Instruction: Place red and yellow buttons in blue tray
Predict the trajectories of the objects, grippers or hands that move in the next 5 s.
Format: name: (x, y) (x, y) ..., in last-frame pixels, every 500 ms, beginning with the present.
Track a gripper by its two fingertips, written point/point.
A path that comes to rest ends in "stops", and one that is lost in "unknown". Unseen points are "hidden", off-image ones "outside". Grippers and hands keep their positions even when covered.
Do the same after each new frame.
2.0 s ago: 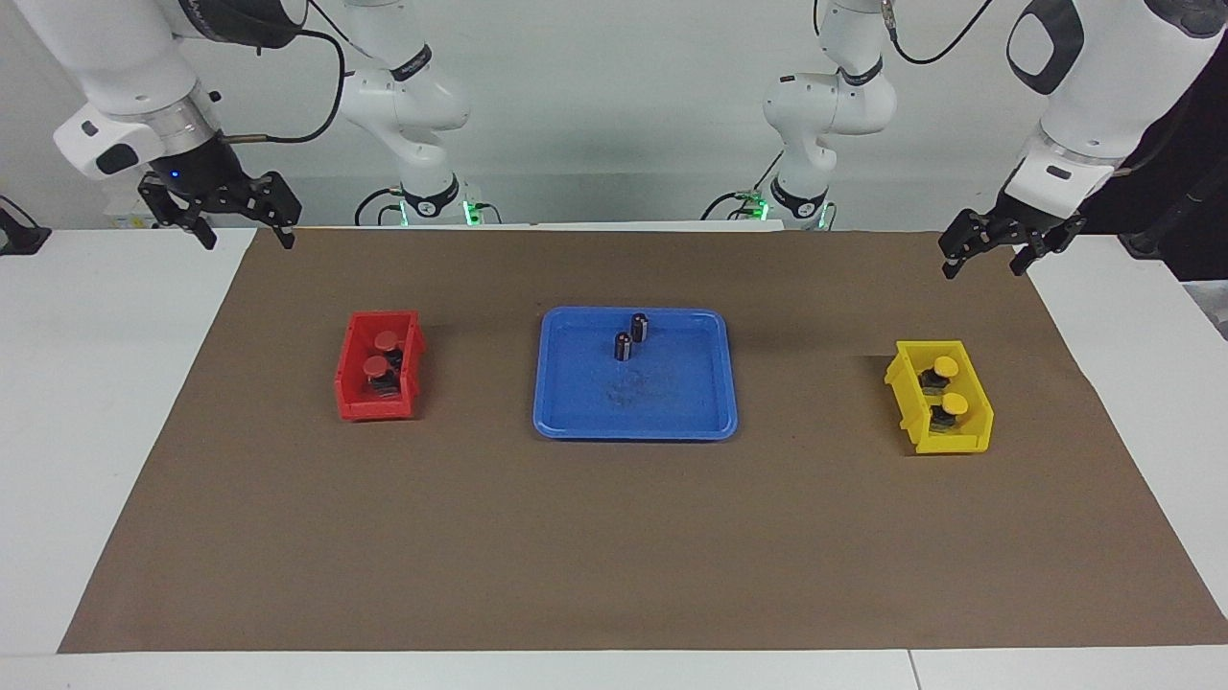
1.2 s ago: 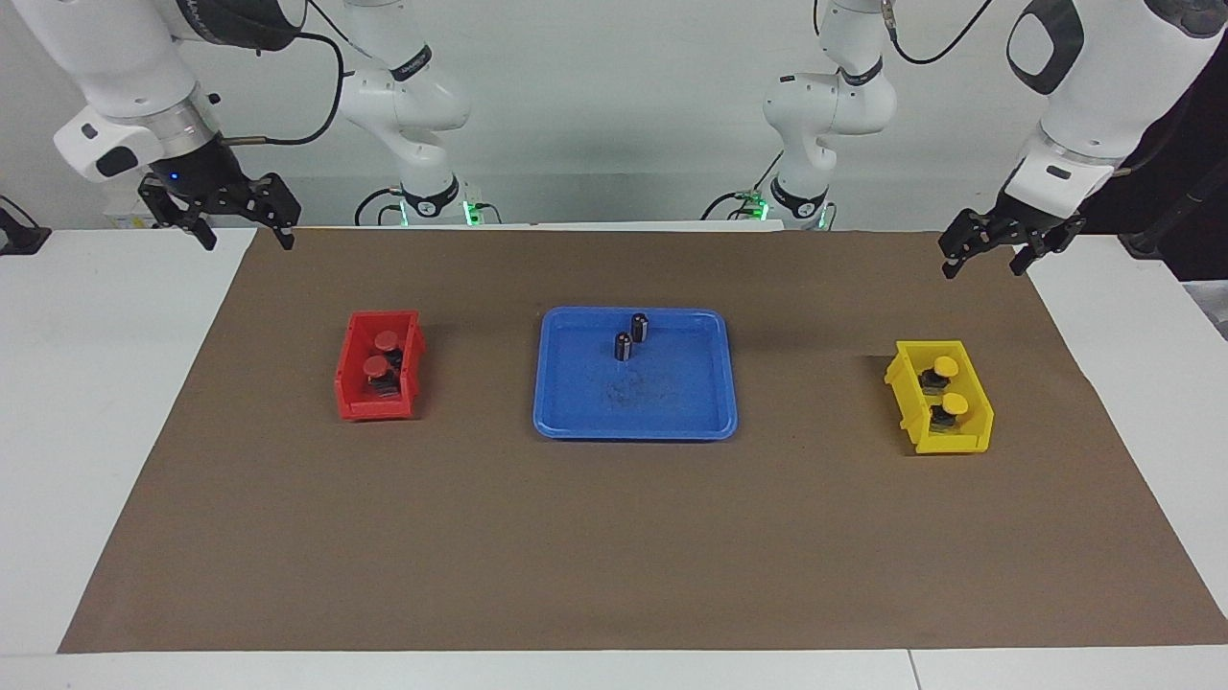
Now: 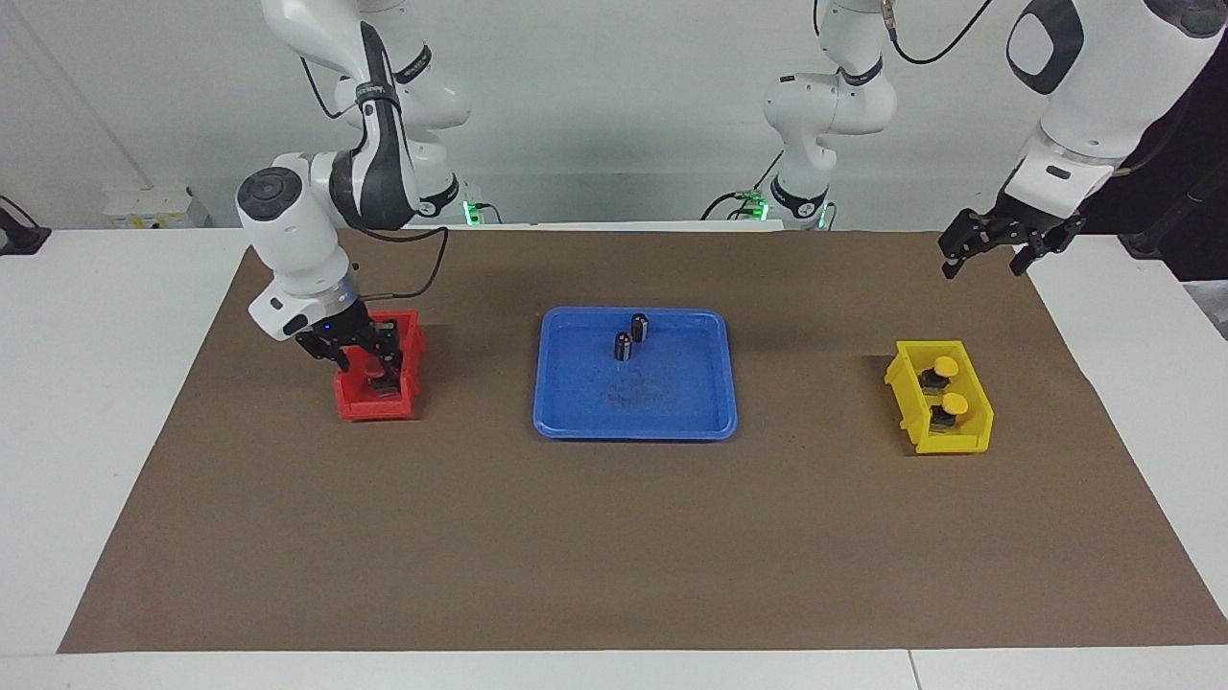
red push button: (380, 376) (380, 376) (380, 376) (378, 356) (511, 355) (590, 368) (621, 377) stops
yellow push button: (948, 412) (948, 412) (948, 412) (948, 412) (948, 412) (949, 412) (954, 388) (836, 365) (692, 365) (671, 374) (670, 374)
robot's left gripper: (953, 274)/(1016, 271) (961, 274)/(1024, 270) (971, 276)/(1034, 270) (980, 352)/(1025, 346) (957, 395)/(995, 389) (938, 410)/(972, 405) (969, 391)/(993, 388) (797, 368)/(821, 363) (678, 365)/(700, 361) (660, 377)/(683, 372) (709, 342)/(763, 328)
robot's right gripper: (348, 369)/(386, 367) (356, 372)/(391, 371) (364, 372)/(390, 371) (345, 347)/(372, 346) (493, 347)/(520, 349) (608, 363)/(632, 366) (606, 374)/(630, 377) (513, 354)/(562, 359) (358, 324)/(405, 320) (350, 336)/(391, 331) (355, 345)/(394, 341)

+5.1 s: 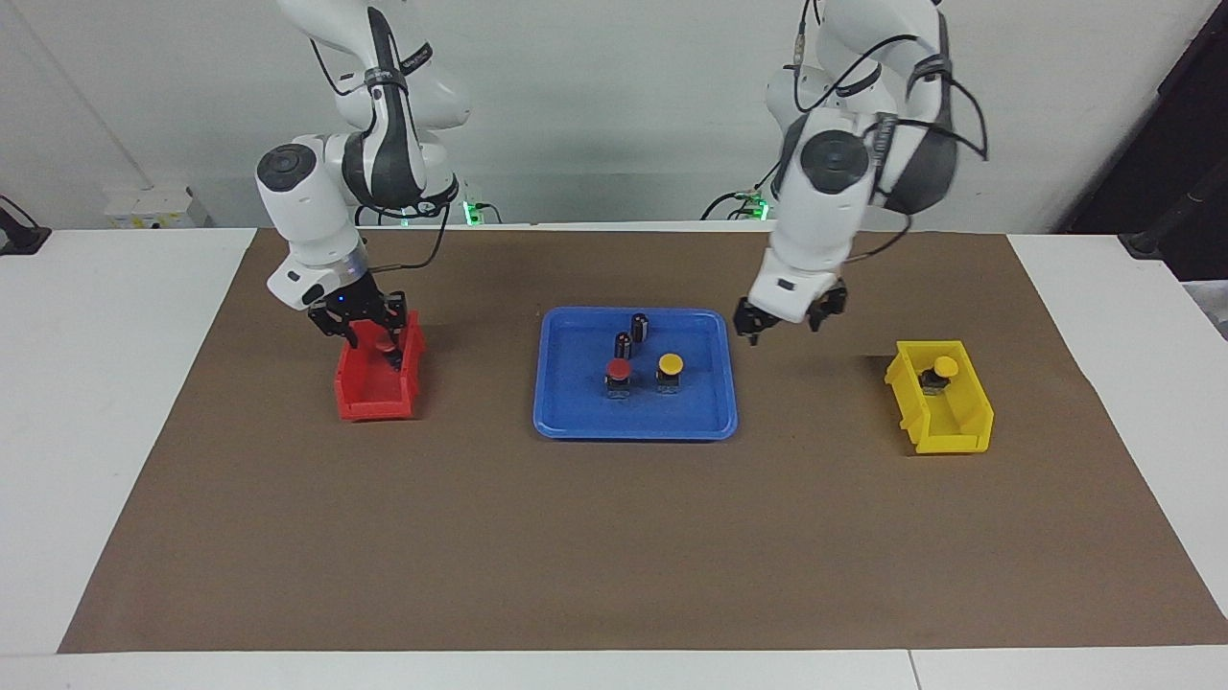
red push button: (390, 349) (387, 349) (380, 346) (432, 336) (510, 346) (566, 374) (578, 380) stops
yellow push button: (940, 374) (940, 374) (940, 374) (940, 374) (917, 368) (876, 357) (815, 362) (748, 372) (712, 378) stops
robot's left gripper: (787, 346)/(843, 333) (951, 364)/(1005, 356) (943, 362)/(980, 358) (929, 369)/(962, 365) (935, 372)/(957, 370) (893, 351)/(917, 347) (714, 352)/(737, 348) (704, 375)/(725, 370) (693, 375)/(738, 364) (758, 325)/(816, 315) (916, 288)/(977, 282)
robot's right gripper: (357, 346)/(394, 342) (363, 347)/(398, 343) (370, 347)/(393, 344) (371, 322)/(398, 319) (568, 349)/(593, 349) (566, 370)/(590, 371) (546, 371)/(588, 373) (413, 289)/(478, 300) (267, 249)/(339, 253) (218, 251)/(291, 252) (222, 251)/(296, 252)

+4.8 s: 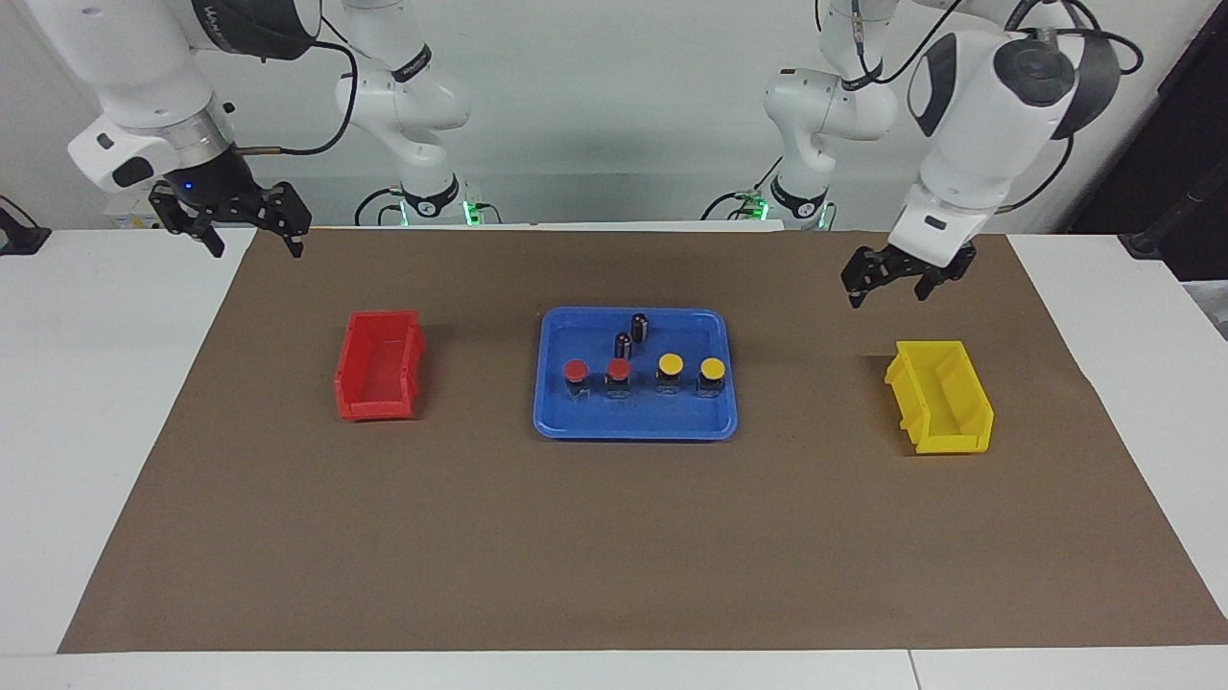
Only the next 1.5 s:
robot's left gripper: (858, 304)/(919, 297) (971, 262)/(1033, 259) (969, 257)/(1032, 255) (961, 256)/(1026, 255)

